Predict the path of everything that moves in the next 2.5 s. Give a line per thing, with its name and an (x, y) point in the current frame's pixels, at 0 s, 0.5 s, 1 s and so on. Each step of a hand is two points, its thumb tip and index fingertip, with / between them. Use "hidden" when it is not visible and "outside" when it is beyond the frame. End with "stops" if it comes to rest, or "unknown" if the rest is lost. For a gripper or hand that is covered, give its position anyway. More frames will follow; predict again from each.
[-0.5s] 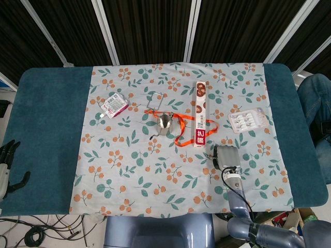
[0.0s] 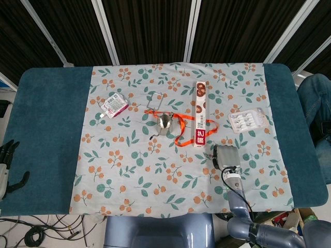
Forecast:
small shiny metal tool: (210, 157) (210, 156) (212, 154) (215, 142) (204, 120) (187, 115)
right robot hand: (214, 159)/(215, 154) (214, 158)/(215, 154) (215, 157)/(216, 152) (218, 145)/(219, 141) (205, 122)/(206, 118) (188, 118)/(189, 113)
human hand on the left: outside outside outside outside (322, 128)/(318, 133) (313, 126)/(309, 130)
human hand on the right: outside outside outside (323, 139)/(319, 143) (317, 132)/(314, 146) (311, 136)/(313, 144)

